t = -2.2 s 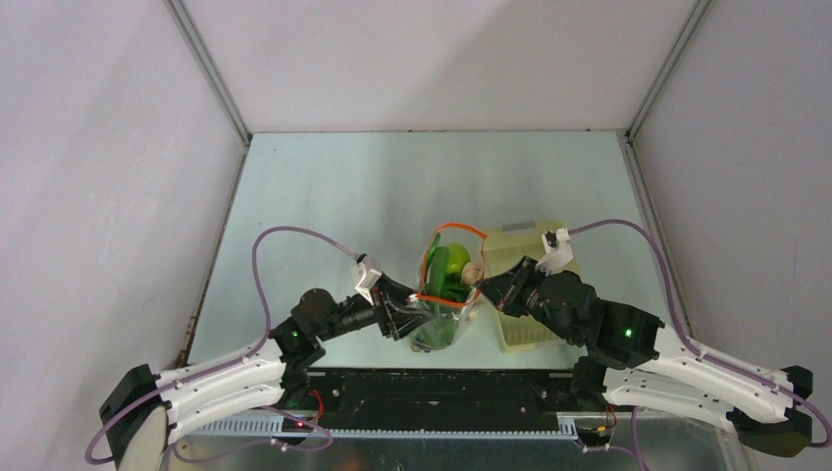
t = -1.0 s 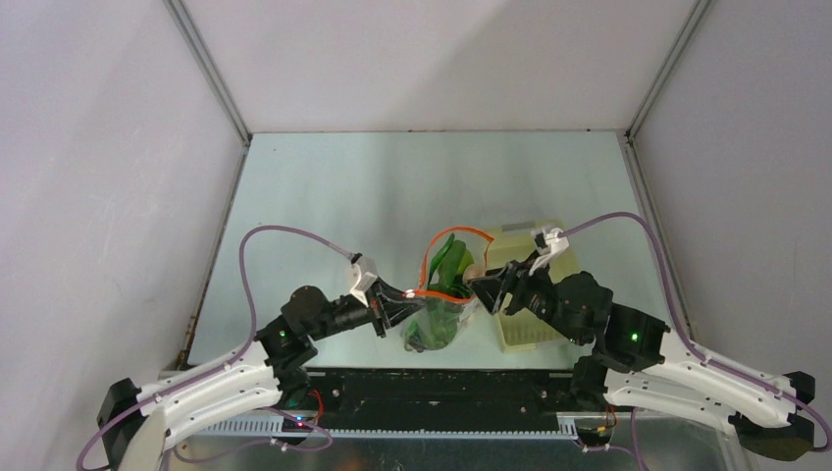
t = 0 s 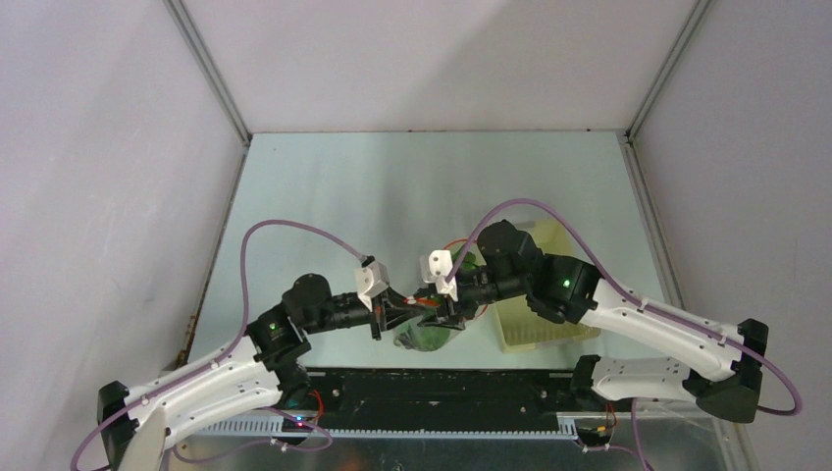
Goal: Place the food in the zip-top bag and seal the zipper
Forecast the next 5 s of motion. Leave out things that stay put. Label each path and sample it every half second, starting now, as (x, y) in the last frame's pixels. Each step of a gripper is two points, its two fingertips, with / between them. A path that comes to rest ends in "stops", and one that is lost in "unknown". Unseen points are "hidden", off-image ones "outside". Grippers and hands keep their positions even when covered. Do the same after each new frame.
left gripper: (420, 304)/(421, 310) (421, 305)/(421, 310) (419, 307)/(419, 312) (413, 307)/(415, 312) (405, 302)/(406, 307) (384, 293)/(387, 297) (384, 284)/(389, 293) (384, 269)/(407, 301) (405, 255)/(421, 301) (419, 273)/(424, 294) (417, 284)/(417, 289)
right gripper: (419, 294)/(421, 324) (411, 297)/(421, 316) (410, 301)/(418, 310) (414, 301)/(419, 306) (422, 295)/(426, 299) (439, 280)/(442, 286) (454, 272)/(458, 277) (461, 272)/(465, 277) (458, 278)/(462, 284) (454, 279)/(457, 284) (451, 275)/(455, 280)

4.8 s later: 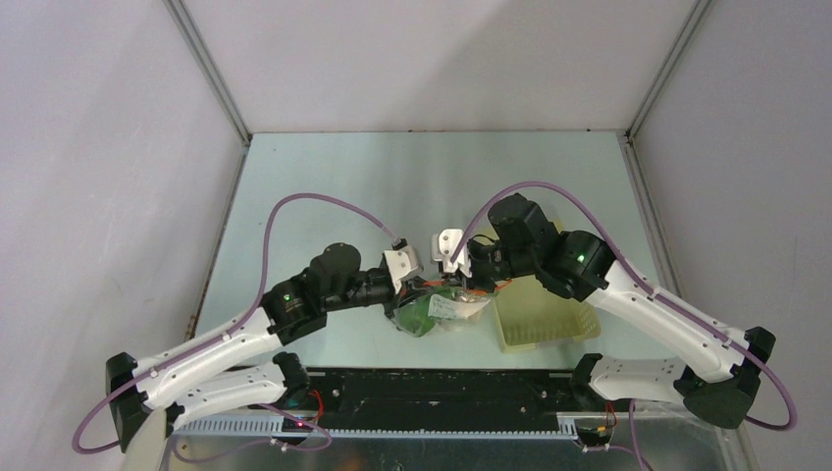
clear zip-top bag of vegetables: (443, 304) (427, 303) (420, 298) (419, 297) (419, 303) (420, 306) (418, 306) (426, 301) (430, 301) stops
left gripper: (426, 284)/(426, 290) (406, 283)/(406, 289) (400, 281)/(399, 287) (399, 281)/(398, 288) (400, 288)/(400, 294) (400, 291)/(400, 297) (399, 291)/(399, 297) (393, 276)/(410, 306) (407, 274)/(420, 303) (410, 271)/(422, 299) (413, 275)/(420, 292)
right gripper: (451, 280)/(455, 285) (453, 269)/(458, 274) (469, 253)/(478, 263) (473, 251)/(483, 266) (471, 262)/(474, 280) (469, 267)/(468, 285) (467, 271)/(467, 278) (442, 273)/(443, 278) (436, 269)/(438, 274) (441, 264)/(442, 269) (446, 261)/(447, 267)

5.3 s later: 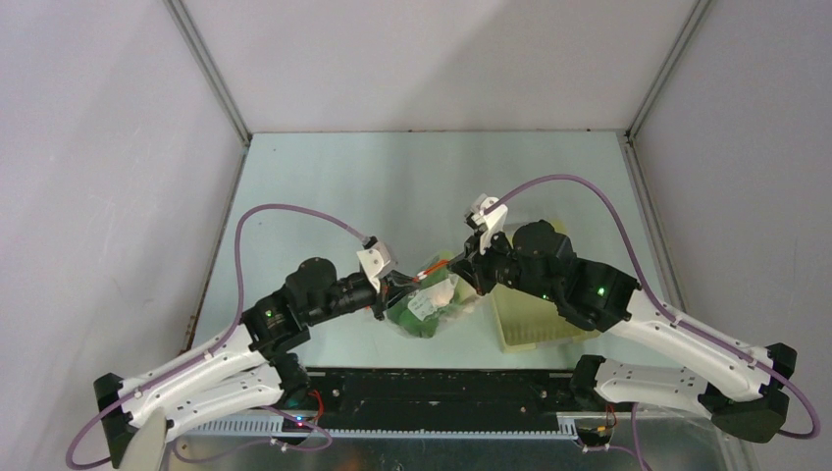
clear zip-top bag of vegetables: (433, 298) (431, 305) (433, 309) (434, 311) (431, 309) (425, 302) (421, 286) (417, 271) (410, 221) (391, 178) (378, 164)
left gripper: (417, 281)/(417, 286) (418, 285)/(418, 290) (421, 288)/(421, 293) (421, 289)/(421, 294) (415, 287)/(415, 292) (408, 277)/(408, 282) (409, 257)/(408, 263) (409, 237)/(408, 244) (407, 187)/(405, 195) (377, 121)/(366, 126) (322, 125)/(329, 132)
right gripper: (449, 261)/(450, 267) (450, 257)/(446, 283) (434, 265)/(435, 304) (424, 280)/(428, 303) (430, 279)/(433, 287) (448, 261)/(447, 270) (481, 231)/(465, 249) (514, 201)/(483, 228) (523, 216)/(516, 249) (540, 223)/(543, 258) (560, 222)/(553, 253)

